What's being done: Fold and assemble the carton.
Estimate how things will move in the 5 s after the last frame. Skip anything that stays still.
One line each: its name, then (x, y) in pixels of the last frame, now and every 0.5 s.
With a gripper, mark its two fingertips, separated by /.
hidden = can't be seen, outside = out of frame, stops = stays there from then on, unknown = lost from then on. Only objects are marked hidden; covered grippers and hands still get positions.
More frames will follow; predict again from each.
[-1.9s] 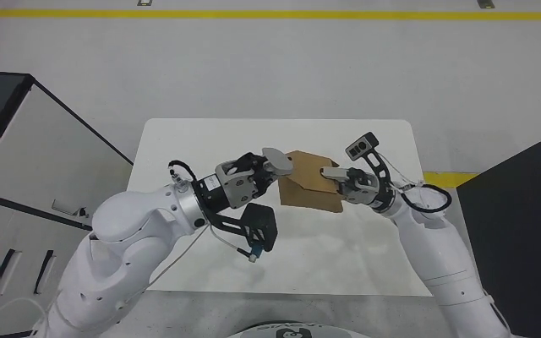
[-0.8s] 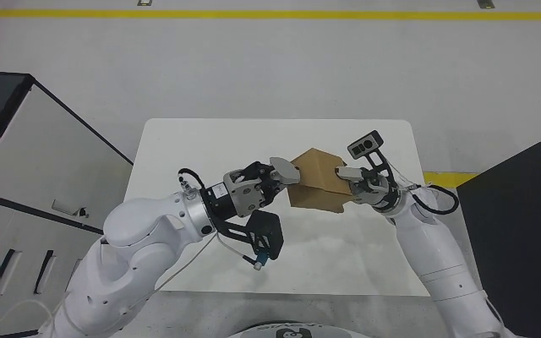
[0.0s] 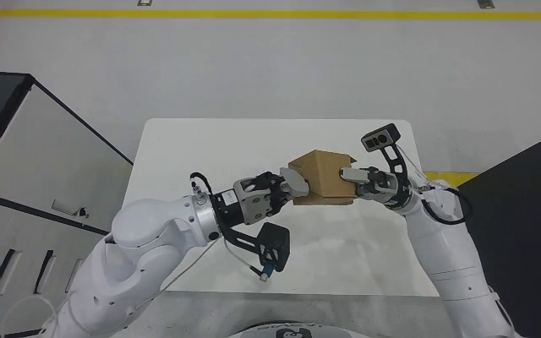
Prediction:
brown cardboard carton: (322, 177) (323, 183) (320, 186) (324, 187) (329, 187) (329, 183) stops
robot's left gripper: (308, 180)/(307, 181) (314, 186)/(314, 187) (320, 188)/(319, 189) (311, 179)/(311, 179) (307, 173)/(307, 173) (304, 167)/(304, 168) (293, 157)/(293, 158) (274, 152)/(274, 153) (238, 138)/(238, 138) (219, 99)/(229, 154) (212, 90)/(226, 163)
robot's right gripper: (335, 176)/(334, 177) (335, 183)/(335, 183) (329, 185)/(329, 185) (335, 183)/(334, 183) (346, 181)/(345, 181) (345, 175)/(344, 176) stops

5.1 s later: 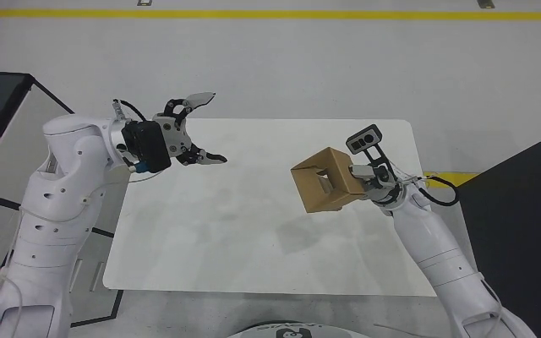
brown cardboard carton: (327, 179) (327, 179) (322, 179) (311, 179) (305, 176) (303, 169) (305, 166) (296, 167) (293, 173) (289, 174) (287, 177)
robot's right gripper: (344, 175)/(344, 175) (344, 175)/(344, 175) (341, 174)/(341, 174) (312, 179)/(312, 179) (300, 177)/(300, 177) (290, 182)/(290, 182) (294, 181)/(294, 181) (286, 187)/(286, 187) (289, 186)/(289, 186) (288, 188)/(288, 187) (283, 192)/(283, 192)

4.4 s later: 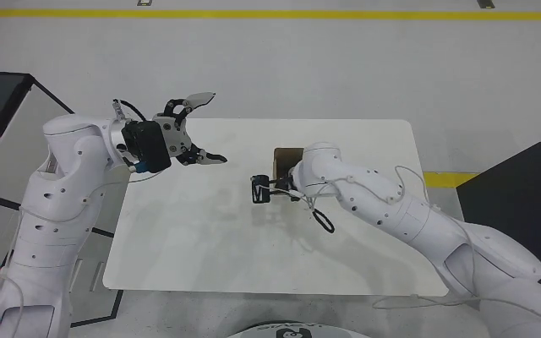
brown cardboard carton: (290, 173) (288, 176) (285, 179) (283, 182) stops
robot's right gripper: (288, 187)/(288, 186) (283, 191)/(283, 190) (284, 195)/(284, 194) (283, 207)/(284, 176) (287, 185)/(287, 184) (284, 181)/(284, 180) (281, 183)/(282, 183) (280, 187)/(280, 186) stops

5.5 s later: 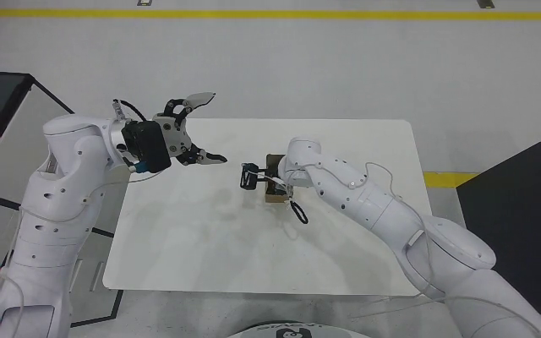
robot's left gripper: (212, 90)/(226, 163) (212, 90)/(226, 163) (212, 90)/(226, 163) (212, 90)/(226, 163) (212, 90)/(226, 163) (212, 90)/(226, 163) (214, 97)/(229, 163) (237, 147)/(237, 149) (245, 160)/(245, 160) (255, 171)/(255, 171) (256, 174)/(256, 174)
robot's right gripper: (277, 184)/(277, 184) (277, 186)/(277, 185) (273, 182)/(273, 181) (276, 180)/(276, 179) (284, 175)/(284, 175) (282, 185)/(289, 169) (299, 186)/(313, 166) (299, 180)/(305, 174) (301, 176)/(301, 176) (299, 175)/(299, 175) (295, 175)/(295, 175)

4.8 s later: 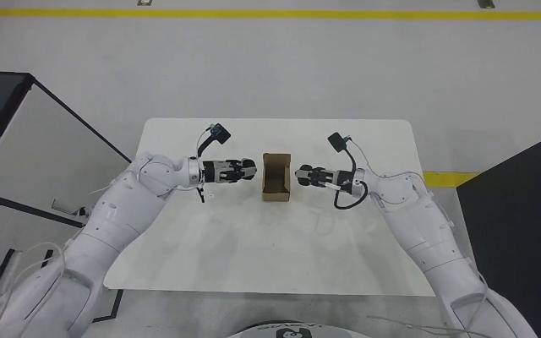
robot's left gripper: (257, 170)/(257, 170) (259, 175)/(259, 175) (263, 176)/(263, 176) (270, 178)/(270, 177) (271, 179)/(271, 179) (271, 178)/(271, 178) (270, 179)/(271, 179) (271, 179)/(271, 179) (272, 177)/(272, 177) (266, 176)/(279, 181) (262, 183)/(278, 192)
robot's right gripper: (296, 175)/(296, 175) (294, 174)/(294, 174) (289, 174)/(289, 174) (283, 175)/(283, 175) (282, 178)/(282, 178) (280, 177)/(280, 177) (277, 179)/(277, 179) (278, 179)/(278, 179) (283, 175)/(284, 175) (292, 166)/(301, 177) (306, 145)/(307, 163)

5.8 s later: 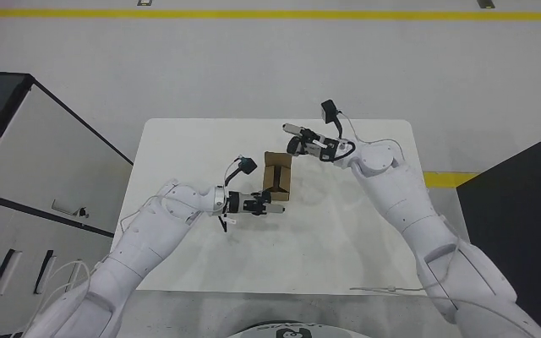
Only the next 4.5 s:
robot's left gripper: (269, 200)/(284, 210) (265, 192)/(280, 198) (260, 183)/(275, 188) (257, 179)/(270, 182) (259, 171)/(259, 171) (253, 180)/(253, 180) (260, 184)/(260, 184) (263, 184)/(263, 184) stops
robot's right gripper: (283, 127)/(290, 148) (281, 139)/(286, 161) (287, 147)/(290, 170) (294, 145)/(296, 167) stops

